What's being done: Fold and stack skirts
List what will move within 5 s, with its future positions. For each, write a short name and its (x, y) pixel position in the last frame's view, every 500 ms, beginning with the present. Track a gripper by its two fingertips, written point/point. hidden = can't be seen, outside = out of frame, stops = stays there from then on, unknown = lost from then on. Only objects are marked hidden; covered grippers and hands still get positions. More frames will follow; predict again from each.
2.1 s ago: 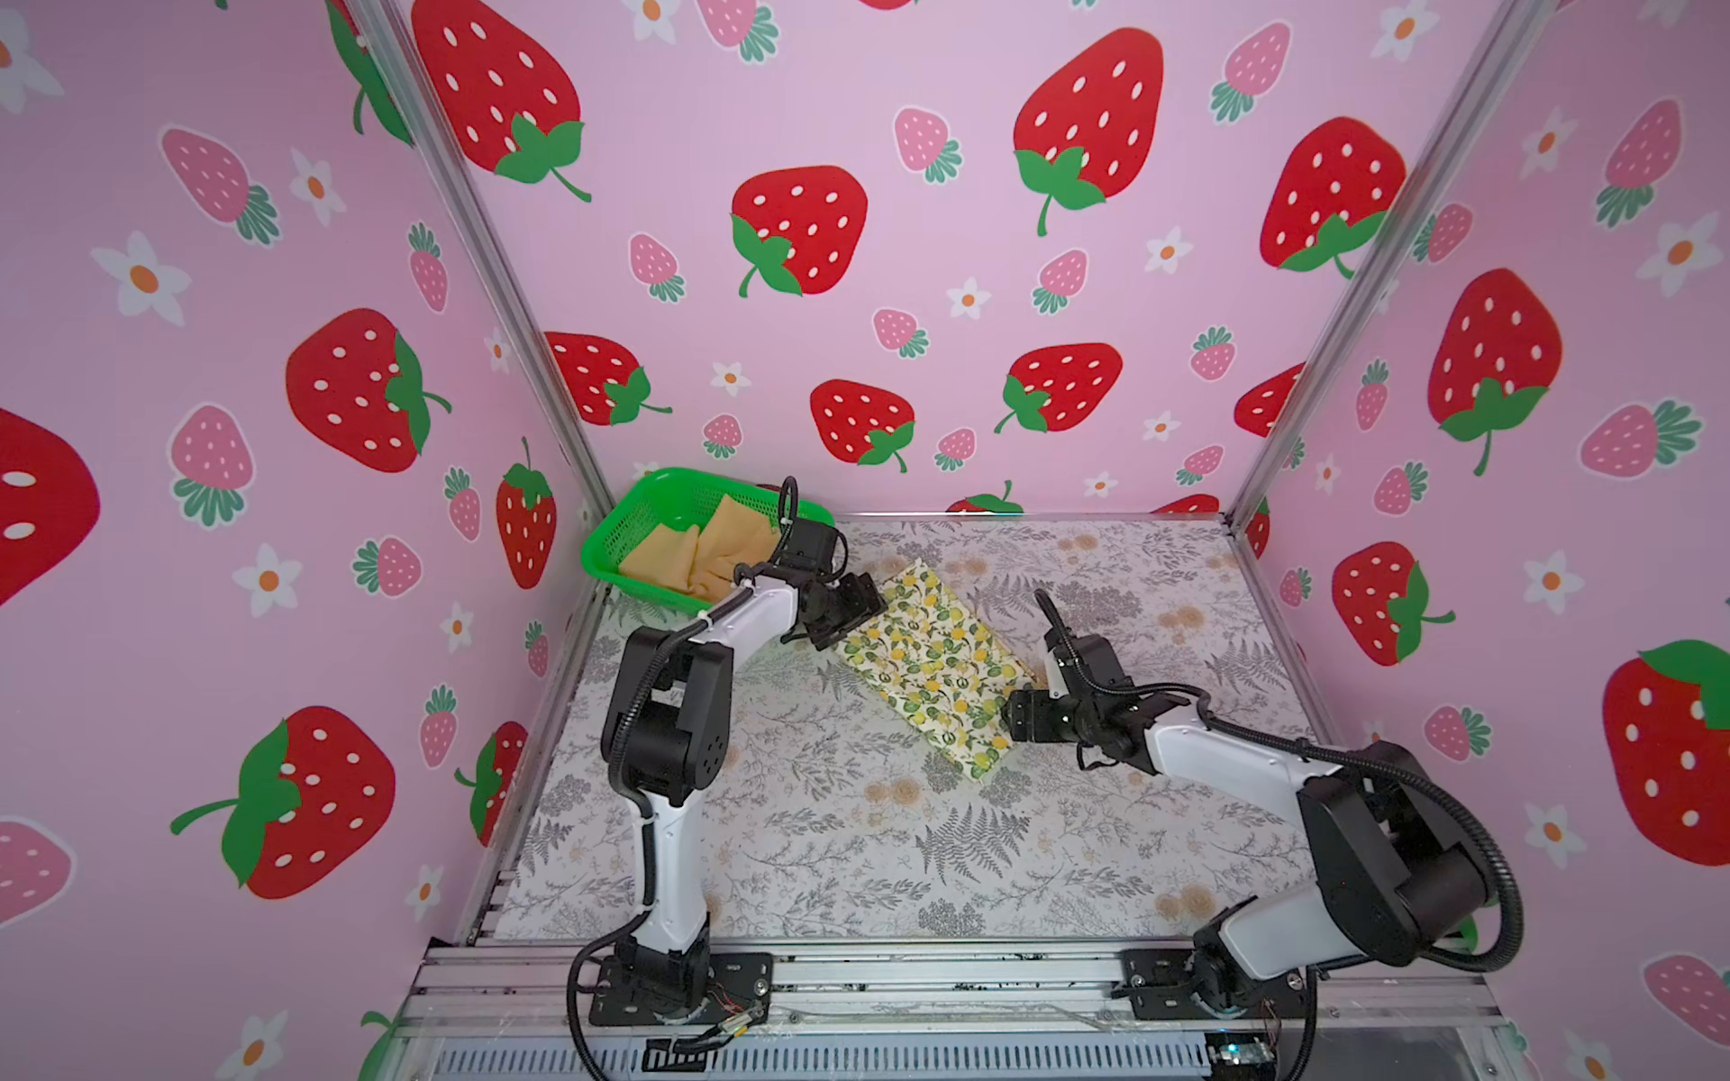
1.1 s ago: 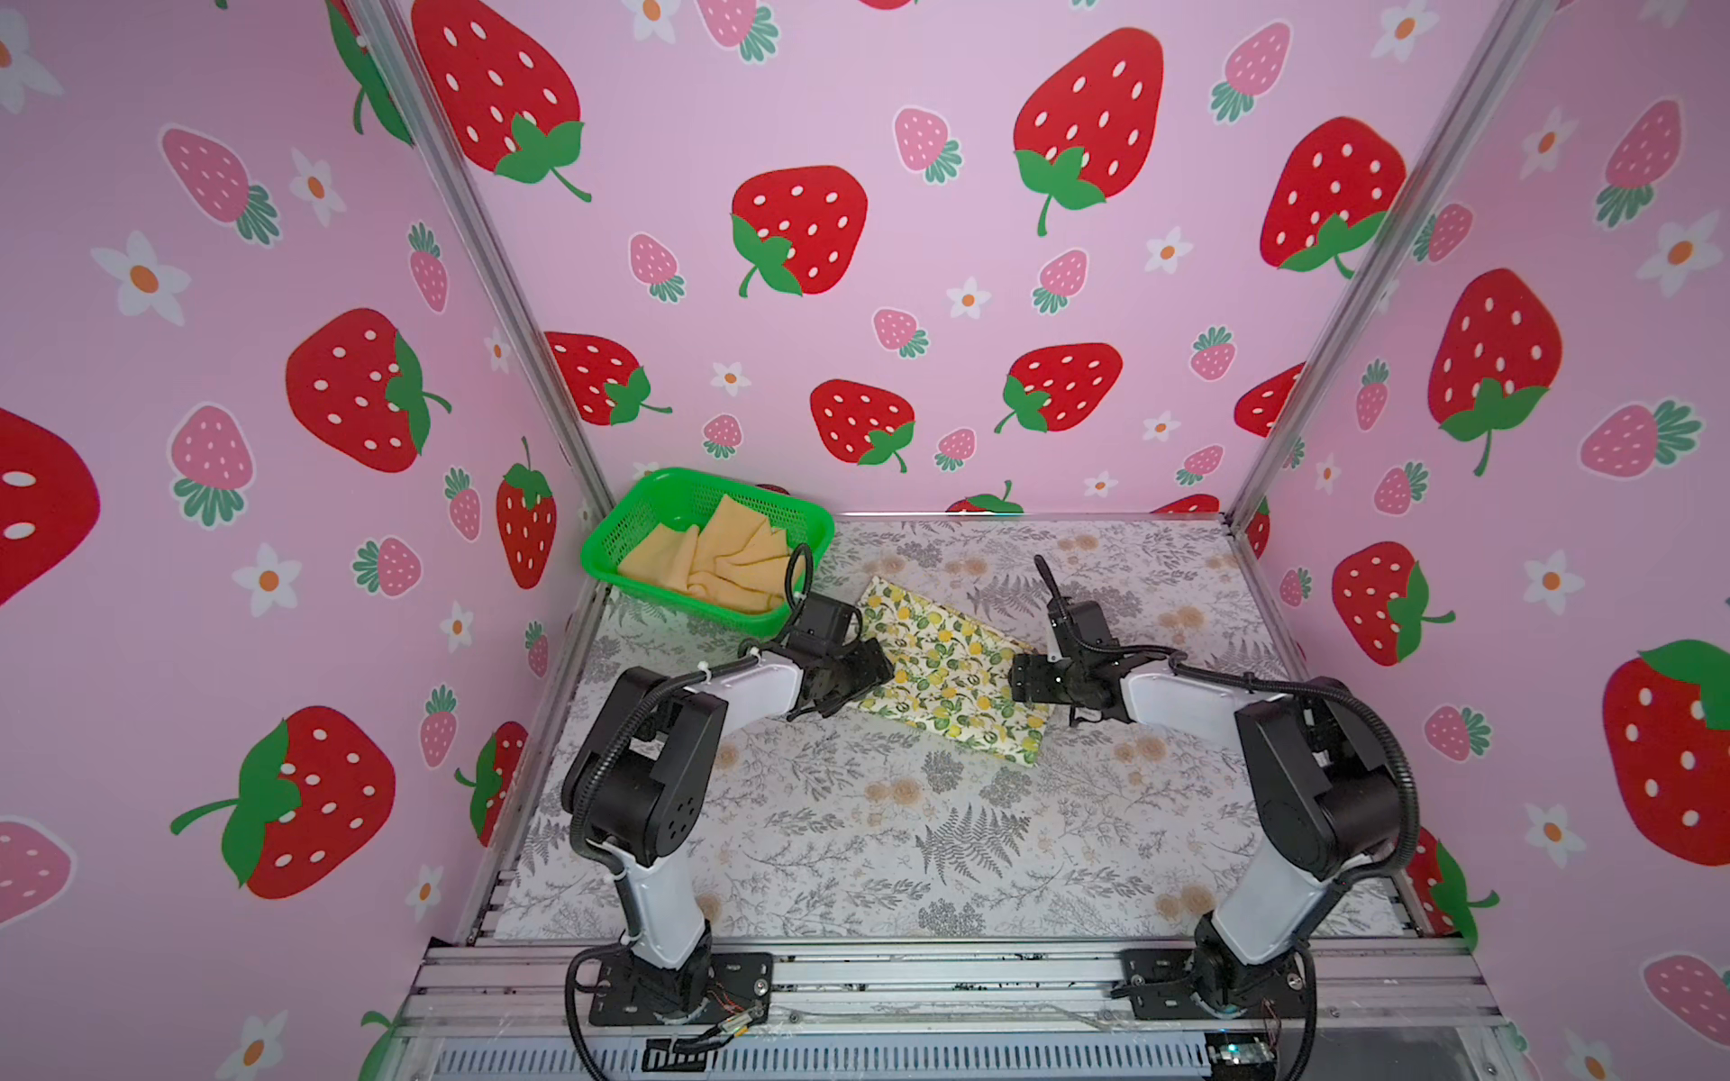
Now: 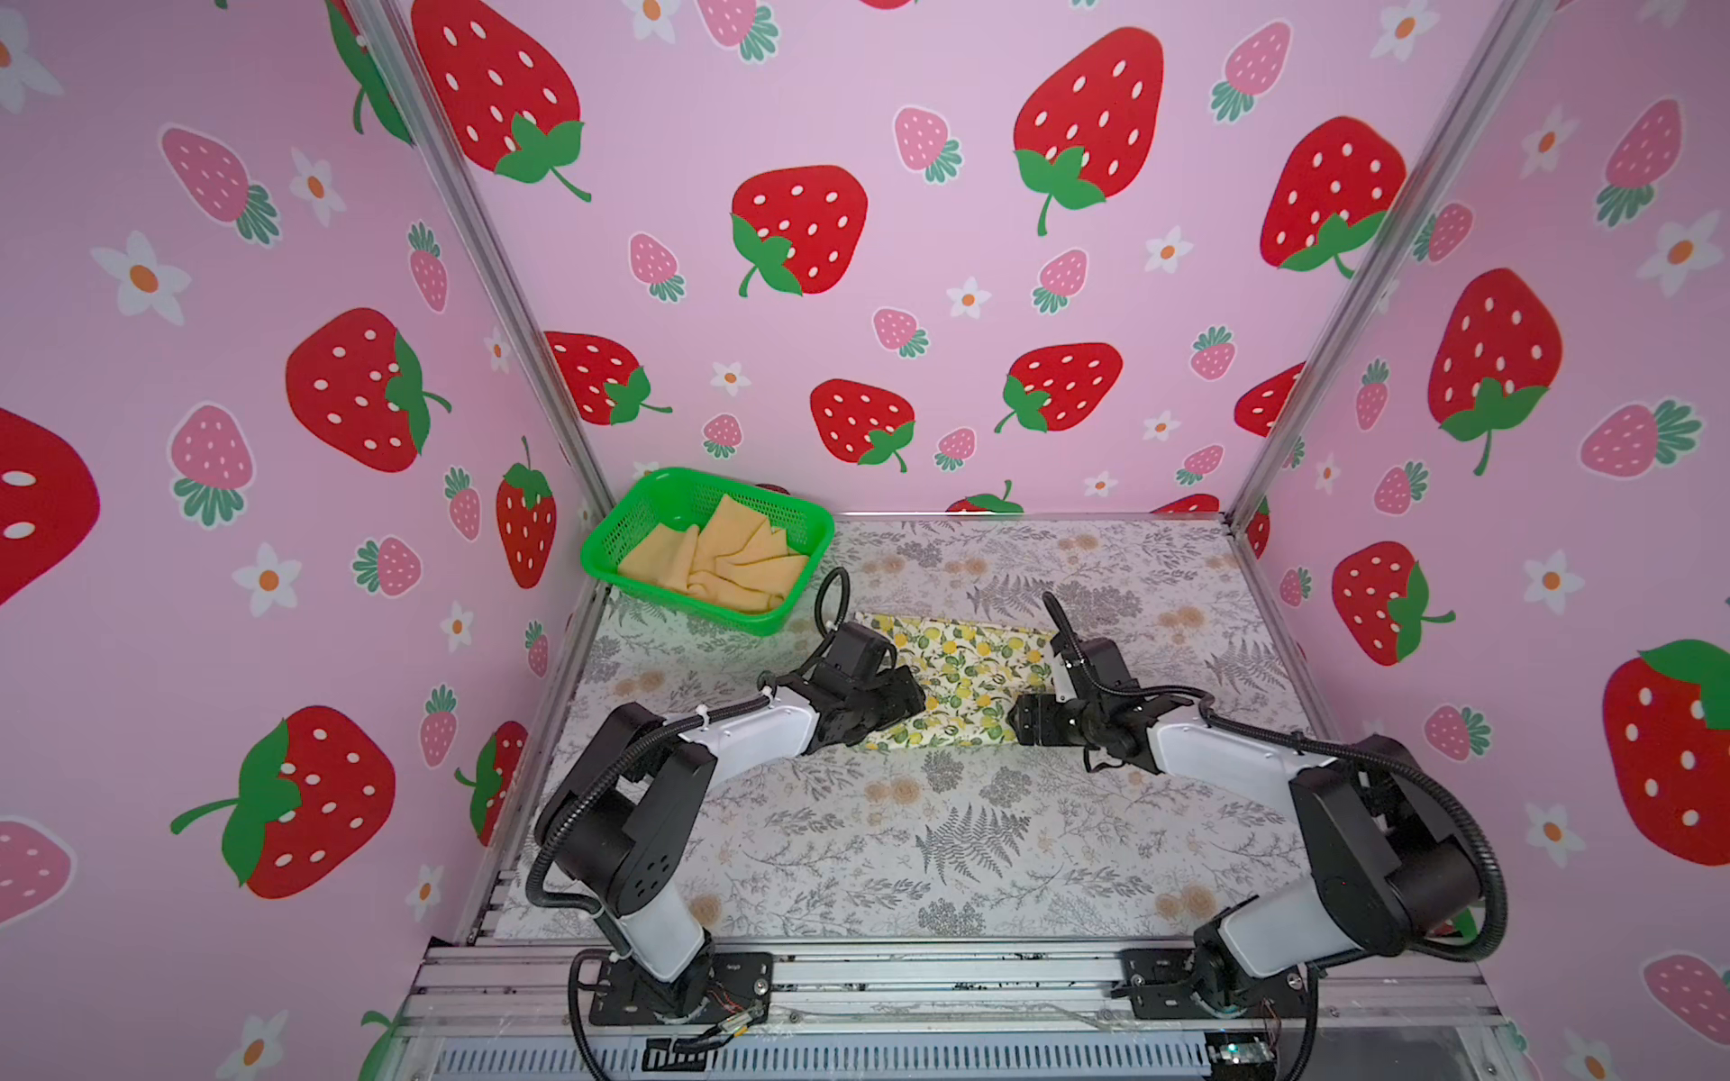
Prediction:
lemon-print skirt: (965, 684) (965, 684) (968, 686) (968, 686) (968, 686) (969, 685) (976, 681) (994, 670) (1013, 660) (1027, 651) (1027, 651)
robot's left gripper: (879, 714)/(922, 691) (871, 725)/(913, 702) (893, 672)/(937, 651) (898, 690)/(948, 667) (895, 689)/(945, 665) (894, 689)/(944, 665) (908, 682)/(960, 660) (998, 680)/(1048, 659) (1033, 700)/(1079, 674) (1052, 708)/(1097, 683) (1031, 679)/(1075, 653)
robot's right gripper: (1010, 718)/(1058, 718) (1018, 721)/(1068, 722) (1036, 661)/(1096, 664) (1038, 686)/(1092, 688) (1034, 683)/(1074, 687) (1042, 690)/(1054, 691) (1060, 669)/(1065, 670) (1095, 643)/(1100, 644) (1105, 638)/(1110, 638) (1100, 630)/(1105, 631) (1094, 626)/(1099, 627)

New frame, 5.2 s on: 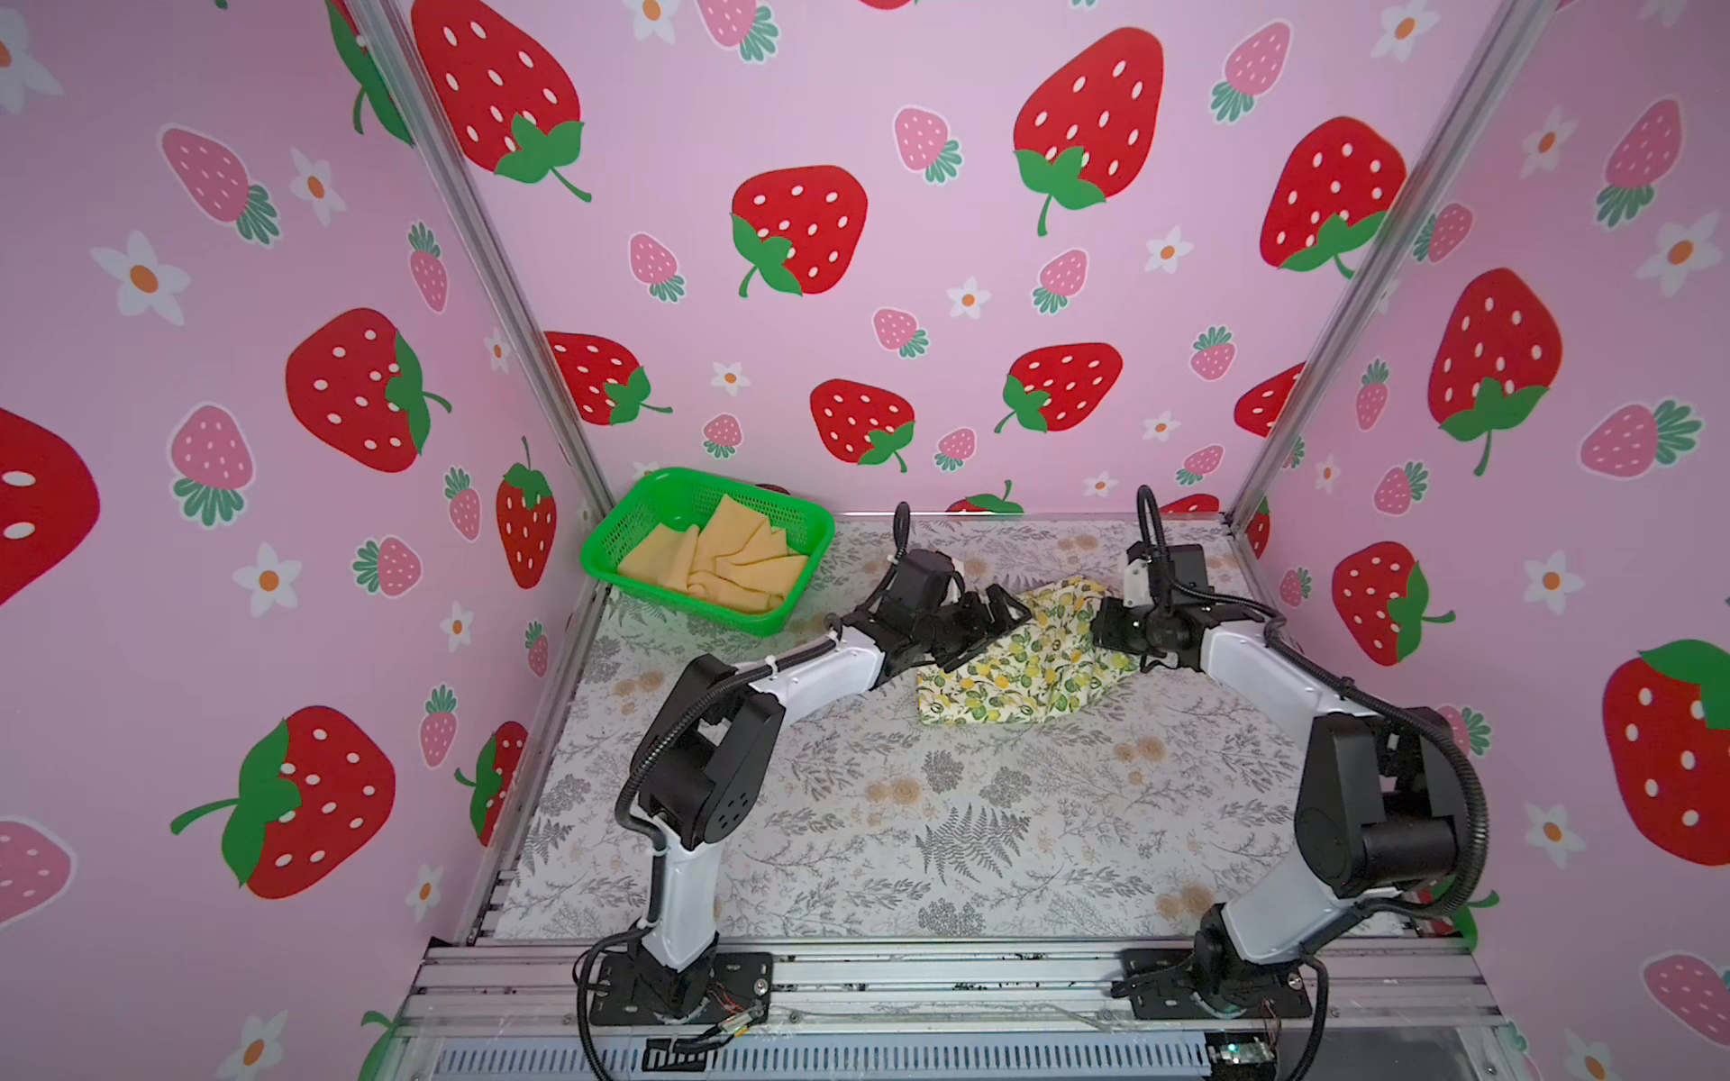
lemon-print skirt: (1027, 651) (1027, 651) (1016, 647) (996, 643) (977, 639) (966, 634) (955, 629) stops
robot's left gripper: (991, 641)/(1033, 613) (938, 683)/(989, 663) (927, 690)/(980, 671) (927, 697)/(979, 679) (933, 693)/(984, 675) (939, 690)/(990, 672) (942, 688)/(992, 670) (944, 687)/(993, 669) (945, 686)/(994, 668) (944, 684)/(993, 666) (950, 674)/(990, 654)
robot's right gripper: (1094, 626)/(1099, 627) (1092, 626)/(1096, 627) (1072, 620)/(1077, 621) (1047, 607)/(1051, 608) (1005, 618)/(1009, 620) (980, 616)/(984, 618) (968, 614)/(973, 618) (954, 621)/(962, 630) (934, 617)/(946, 636) (941, 563)/(967, 598) (971, 580)/(1011, 602)

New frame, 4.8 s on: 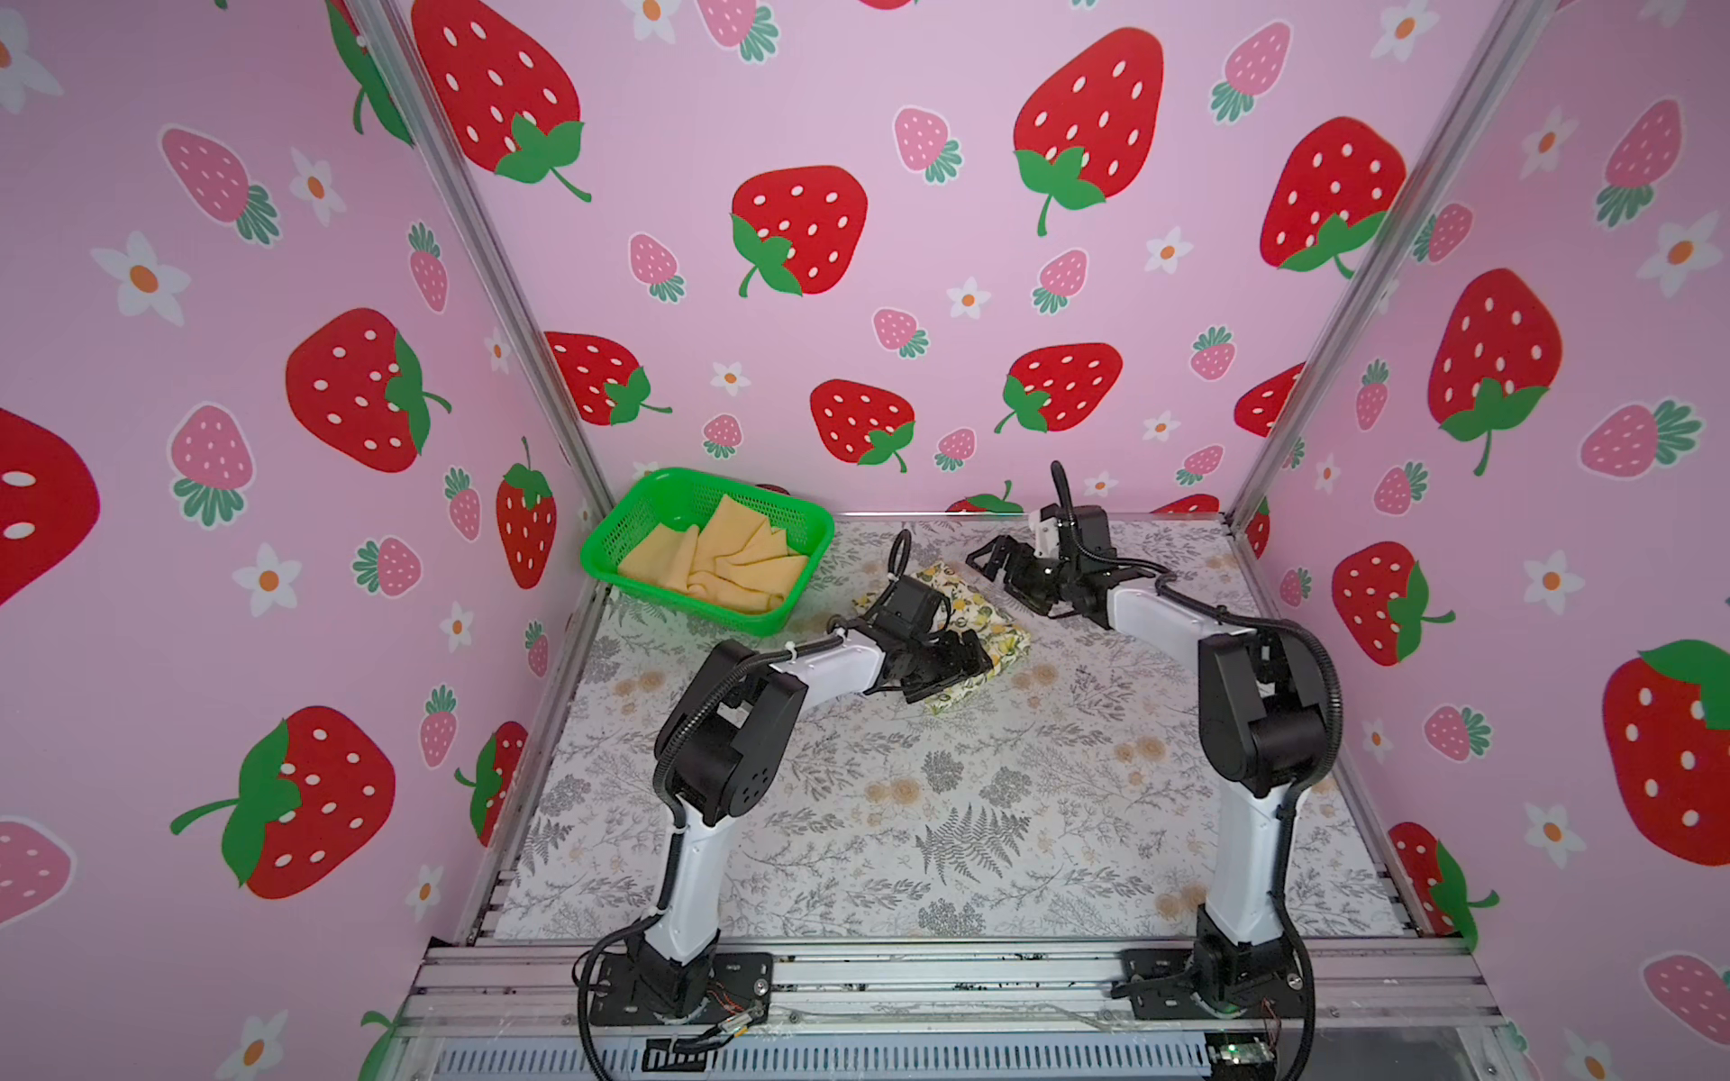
robot's left gripper: (948, 681)/(993, 661) (948, 668)/(977, 651) (941, 662)/(960, 649) (941, 651)/(944, 649) (926, 639)/(927, 638) (925, 637)/(926, 636) (915, 633)/(916, 633) (905, 653)/(918, 643) (893, 653)/(922, 633) (887, 626)/(935, 597) (916, 663)/(959, 632)
robot's right gripper: (965, 560)/(1002, 586) (975, 599)/(1017, 620) (976, 619)/(1015, 642) (964, 610)/(1004, 631) (965, 614)/(1008, 632) (955, 616)/(999, 632) (946, 632)/(987, 648) (944, 652)/(985, 668) (932, 678)/(974, 692) (956, 564)/(1000, 578) (947, 561)/(988, 578)

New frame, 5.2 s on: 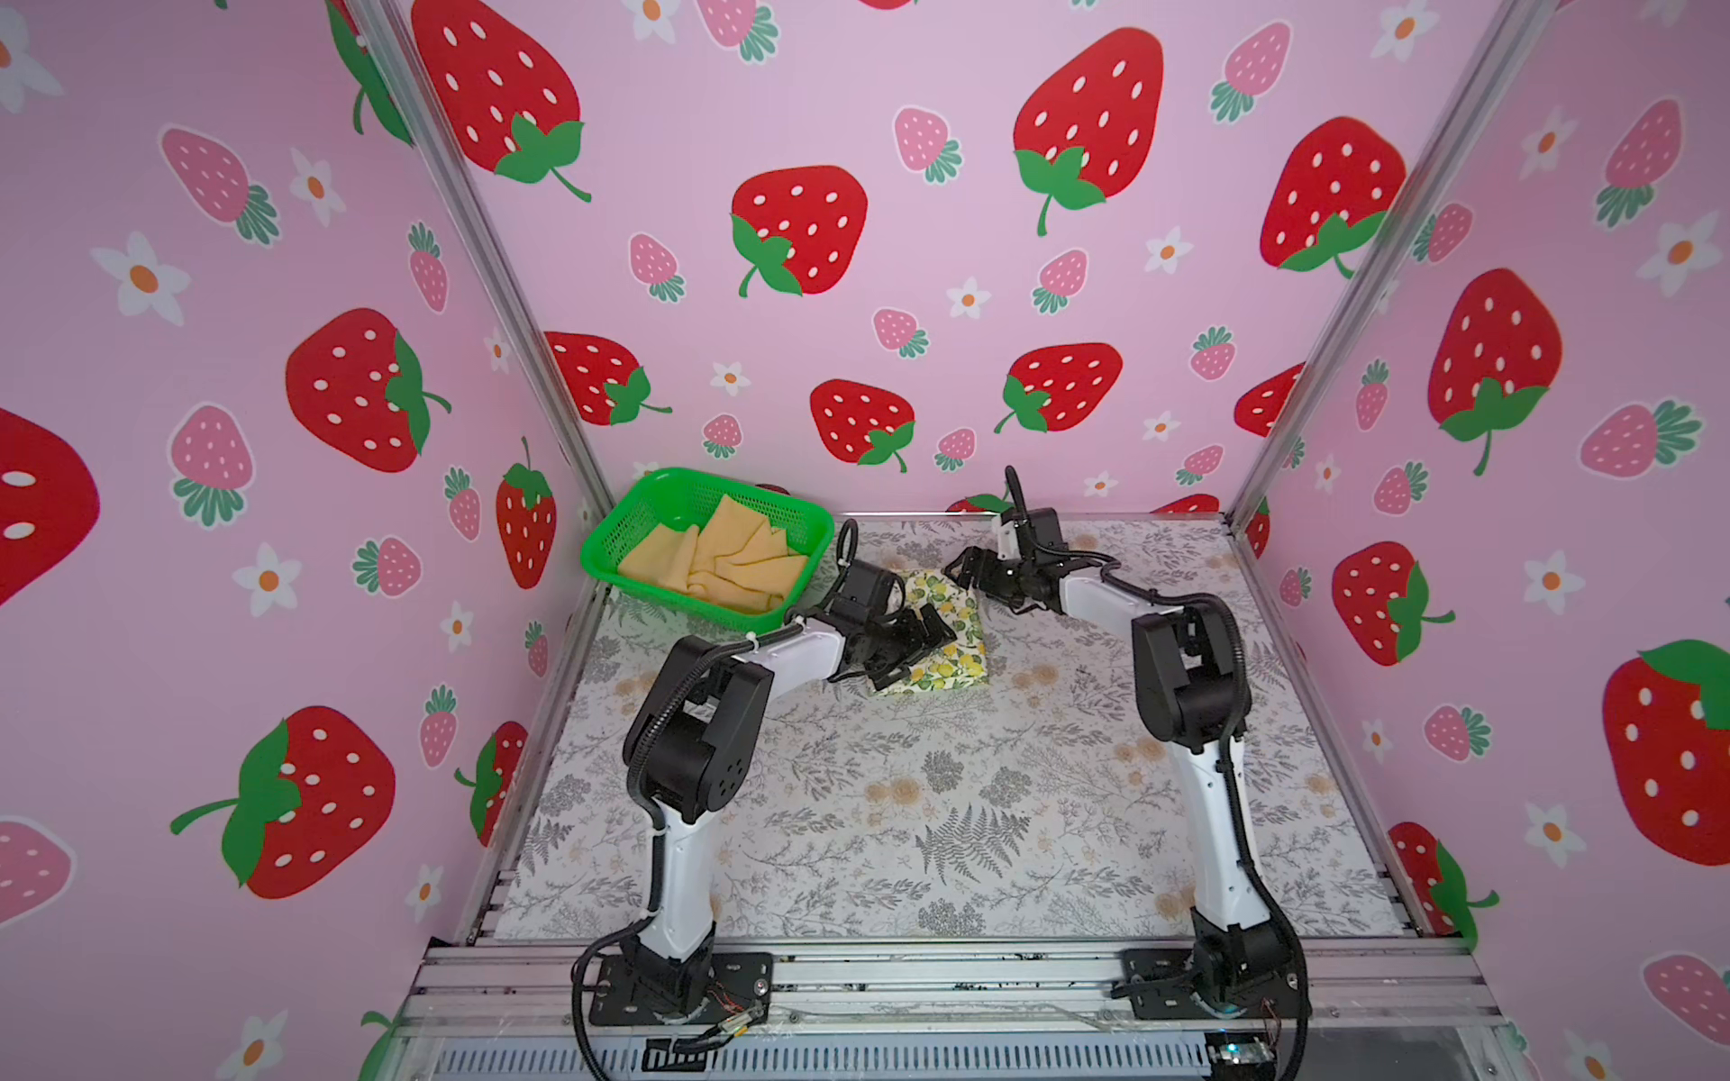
lemon-print skirt: (925, 632) (925, 632) (930, 635) (937, 650) (943, 665) (942, 664) (941, 662) (937, 654) (936, 650) (935, 647) (1003, 610)
robot's left gripper: (914, 664)/(957, 633) (911, 666)/(952, 634) (899, 660)/(942, 630) (896, 644)/(943, 619) (894, 629)/(943, 605) (922, 694)/(971, 670) (901, 691)/(948, 668) (882, 669)/(932, 646) (874, 644)/(924, 621) (851, 661)/(901, 636) (844, 665)/(894, 640)
robot's right gripper: (946, 570)/(980, 584) (959, 591)/(966, 595) (981, 620)/(983, 621) (979, 691)/(989, 696) (973, 586)/(1021, 601) (975, 613)/(1027, 624) (975, 629)/(1024, 638) (964, 646)/(1009, 656) (963, 650)/(993, 658) (977, 647)/(979, 647) (1064, 594)/(1067, 594)

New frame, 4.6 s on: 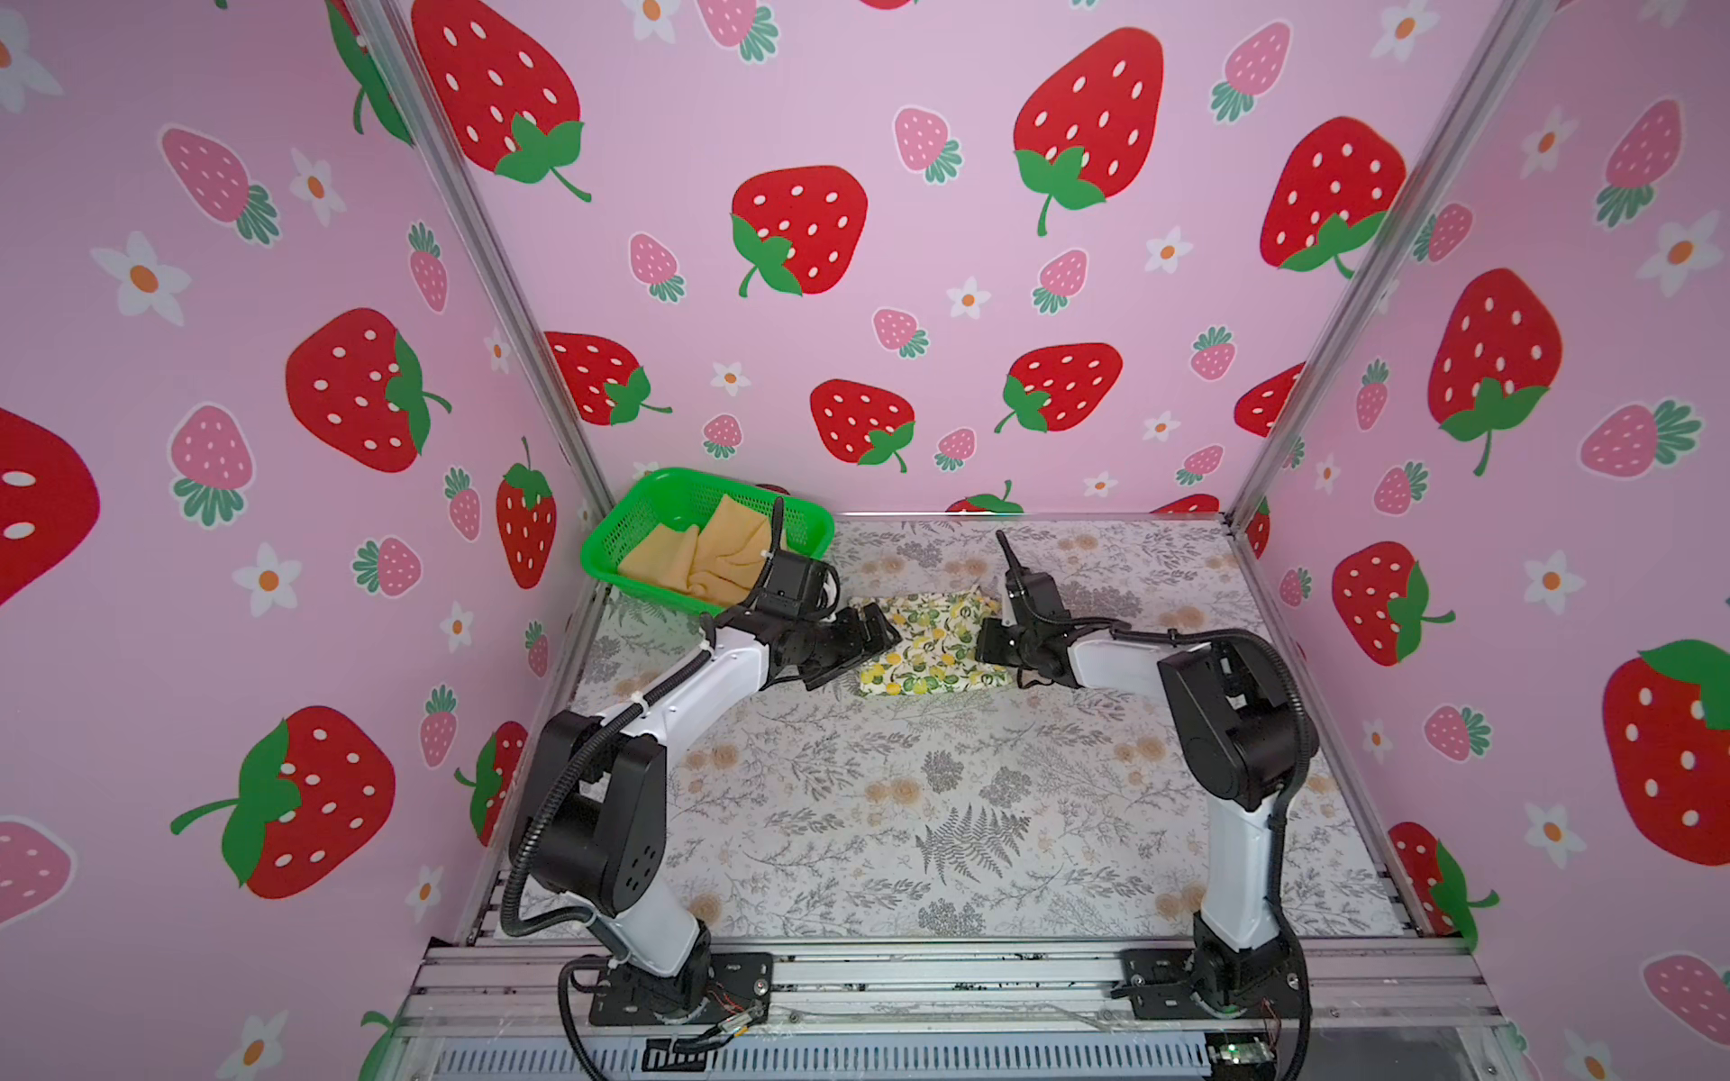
lemon-print skirt: (935, 646) (1023, 604) (1094, 586) (1118, 588) stops
robot's left gripper: (849, 662)/(899, 636) (844, 665)/(894, 640) (845, 668)/(894, 643) (843, 673)/(893, 648) (825, 633)/(876, 606) (730, 579)/(782, 544) (708, 550)/(759, 522) (712, 582)/(762, 560) (734, 583)/(745, 579) (751, 545)/(751, 545) (745, 478)/(758, 470)
robot's right gripper: (982, 639)/(985, 639) (1085, 583)/(1088, 583) (1146, 575)/(1149, 575) (1163, 578)/(1192, 574) (1123, 527)/(1185, 531) (1009, 575)/(1066, 575) (963, 618)/(1017, 612) (954, 630)/(1008, 624) stops

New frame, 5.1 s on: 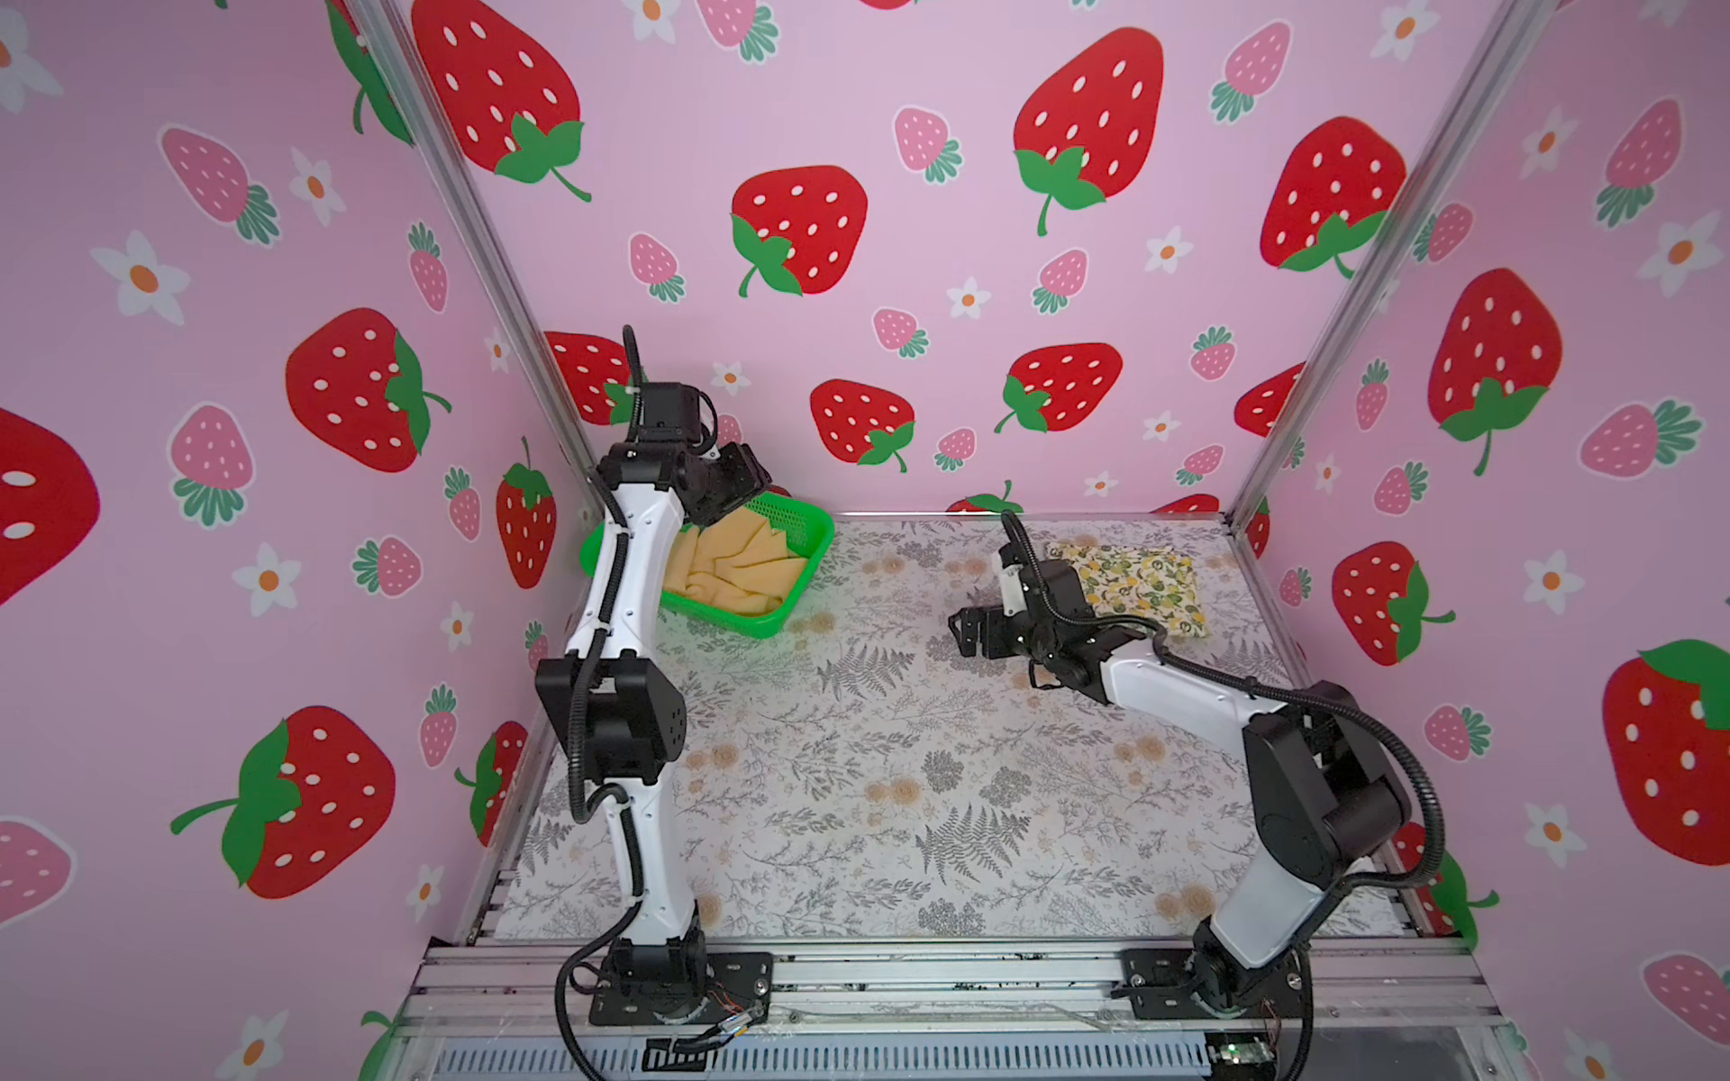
tan skirt: (714, 559) (712, 563) (711, 566) (711, 568) (725, 557) (767, 554) (903, 673) (954, 727) (971, 746) stops
robot's left gripper: (738, 491)/(770, 471) (740, 588)/(790, 564) (725, 589)/(780, 575) (762, 599)/(762, 599) (749, 543)/(749, 543) (797, 505)/(797, 505) (926, 596)/(926, 596) (982, 647)/(982, 647) (1022, 687)/(1053, 691) (906, 679)/(943, 676) (827, 728)/(862, 716)
robot's right gripper: (948, 622)/(1003, 615) (950, 629)/(1005, 622) (948, 632)/(1001, 626) (946, 636)/(1000, 630) (946, 634)/(999, 628) (955, 625)/(1011, 619) (1048, 584)/(1111, 590) (1076, 594)/(1139, 606) (1095, 599)/(1159, 614) (1064, 617)/(1124, 627) (1001, 606)/(1057, 608)

